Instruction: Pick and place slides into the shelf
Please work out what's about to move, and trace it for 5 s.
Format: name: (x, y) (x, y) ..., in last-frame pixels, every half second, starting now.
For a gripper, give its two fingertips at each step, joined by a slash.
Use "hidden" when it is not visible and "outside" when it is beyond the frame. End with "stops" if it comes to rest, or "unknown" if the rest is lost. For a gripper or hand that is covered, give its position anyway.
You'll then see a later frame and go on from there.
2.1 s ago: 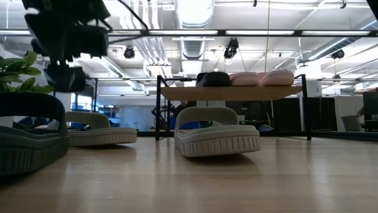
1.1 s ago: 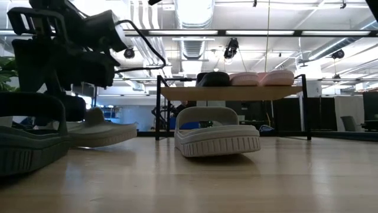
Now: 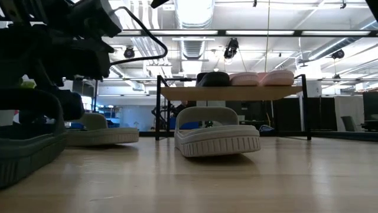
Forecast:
black slide: (16, 139) (24, 118) (95, 64) (148, 44) (161, 61) (149, 86) (131, 113) (131, 117) stops
robot's left gripper: (27, 116)/(8, 89) (21, 96)/(20, 95) (82, 23)/(82, 23) (117, 13)/(117, 13) (148, 29)/(148, 29) (118, 48)/(118, 48) (115, 89)/(112, 84) (99, 50)/(91, 36) (57, 13)/outside (43, 12)/outside (47, 20)/(45, 1)
robot's right gripper: outside/(153, 5) outside/(153, 5) outside outside outside/(222, 1) outside/(223, 6) (211, 8)/(226, 14) (169, 31)/(176, 32) (144, 77)/(145, 71) (131, 96)/(132, 87) (127, 98)/(128, 95)

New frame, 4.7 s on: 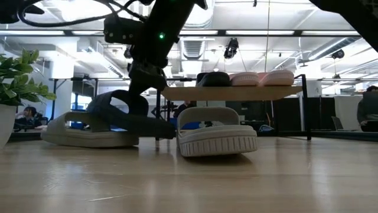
black slide: (131, 117) (129, 116) (118, 46) (168, 50) (183, 67) (188, 76) (191, 77) (193, 78) stops
beige slide: (90, 131) (90, 131) (81, 130) stops
wooden shelf with black frame: (233, 106) (233, 106) (233, 106) (233, 106) (234, 106) (237, 106) (242, 107) (245, 107) stops
black slide: (213, 79) (213, 79) (213, 79) (213, 79) (214, 79) (216, 79) (219, 80) (221, 80) stops
pink slide: (243, 79) (243, 79) (243, 79) (243, 79) (244, 79) (247, 79) (250, 80) (252, 80) stops
pink slide: (275, 78) (275, 78) (275, 78) (275, 78) (276, 78) (279, 78) (283, 79) (286, 79) stops
robot's left gripper: (44, 13)/outside (50, 24)/(49, 6) (52, 24)/(51, 7) stops
robot's right gripper: (131, 95)/(132, 87) (128, 97)/(128, 96) (129, 30)/(129, 30) (175, 42)/(175, 42) (187, 57)/(187, 57) (192, 69)/(192, 68) (195, 70)/(195, 70) (195, 79)/(195, 79) (191, 79)/(194, 77) (187, 74)/(191, 72) (187, 60)/(192, 58)

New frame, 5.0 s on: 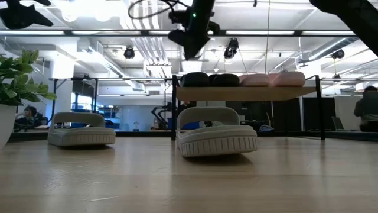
beige slide: (216, 133) (216, 133) (216, 133) (216, 132) (216, 131) (214, 111) (222, 117) (225, 123) (232, 128) (233, 127) (231, 130)
robot's left gripper: (53, 26)/(51, 9) (53, 28)/(51, 12) (52, 29)/(50, 13) (52, 40)/(51, 26) stops
robot's right gripper: (187, 60)/(192, 58) (209, 59)/(214, 60) (227, 57)/(231, 55) (228, 105)/(233, 96) (205, 124)/(209, 115) (213, 115)/(213, 115) (222, 107)/(222, 107) (224, 115)/(225, 106) (230, 122)/(230, 112) (232, 117)/(234, 105) (236, 105)/(237, 96)

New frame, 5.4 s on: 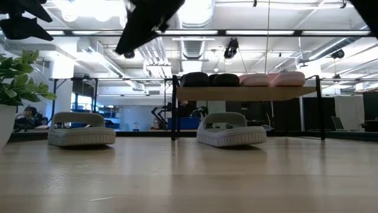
beige slide: (81, 130) (81, 130) (81, 130) (81, 130) (81, 130) (81, 130) (81, 112) (79, 74) (103, 33) (130, 26) (222, 12)
robot's left gripper: (52, 40)/(52, 25) (65, 72)/(66, 63) (76, 93)/(76, 94) (76, 98)/(78, 104) (81, 113)/(78, 124) (88, 112)/(86, 121) (93, 118)/(93, 118) (96, 89)/(96, 89) (117, 16)/(117, 16) (136, 5)/(136, 5) outside
robot's right gripper: (121, 52)/(127, 50) (154, 36)/(162, 34) (185, 39)/(193, 35) (187, 40)/(196, 35) (189, 40)/(198, 36) (189, 40)/(198, 36) (189, 40)/(198, 36) (190, 40)/(198, 36) (204, 16)/(217, 22) outside outside

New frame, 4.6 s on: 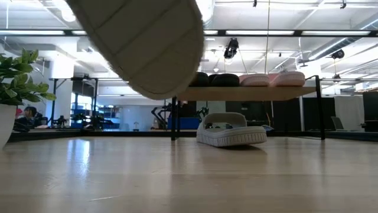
beige slide: (135, 27) (243, 9) (303, 29) (292, 71) (306, 91) (321, 112) (335, 132) (335, 132) (331, 133) (327, 133) (327, 133)
robot's left gripper: (145, 6)/(145, 6) outside (290, 19)/(290, 19) (288, 69)/(291, 70) (279, 60)/(294, 60) (196, 55)/(195, 45) (107, 65)/(102, 47) (95, 67)/(95, 44) (96, 69)/(97, 47) stops
robot's right gripper: outside outside outside outside outside outside outside outside (348, 126)/(348, 126) (369, 114)/(369, 114) outside

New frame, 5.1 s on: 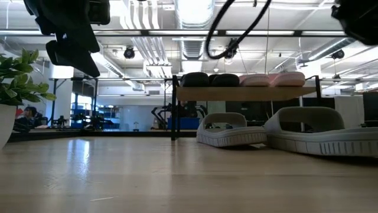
beige slide: (327, 133) (312, 132) (288, 130) (274, 130) stops
robot's left gripper: (96, 70)/(96, 48) (96, 70)/(95, 48) (96, 70)/(95, 48) (95, 71)/(94, 49) (107, 91)/(108, 72) (137, 121)/(145, 109) (171, 124)/(183, 119) (193, 131)/(207, 130) (195, 128)/(209, 129) (194, 127)/(209, 128) (178, 113)/(190, 114)
robot's right gripper: outside outside (332, 150)/(333, 150) (286, 132)/(287, 132) (290, 85)/(291, 85) (310, 41)/(311, 41) (313, 44)/(313, 45) (316, 45)/(316, 45) (316, 47)/(316, 47) (316, 49)/(317, 49) (311, 46)/(311, 46)

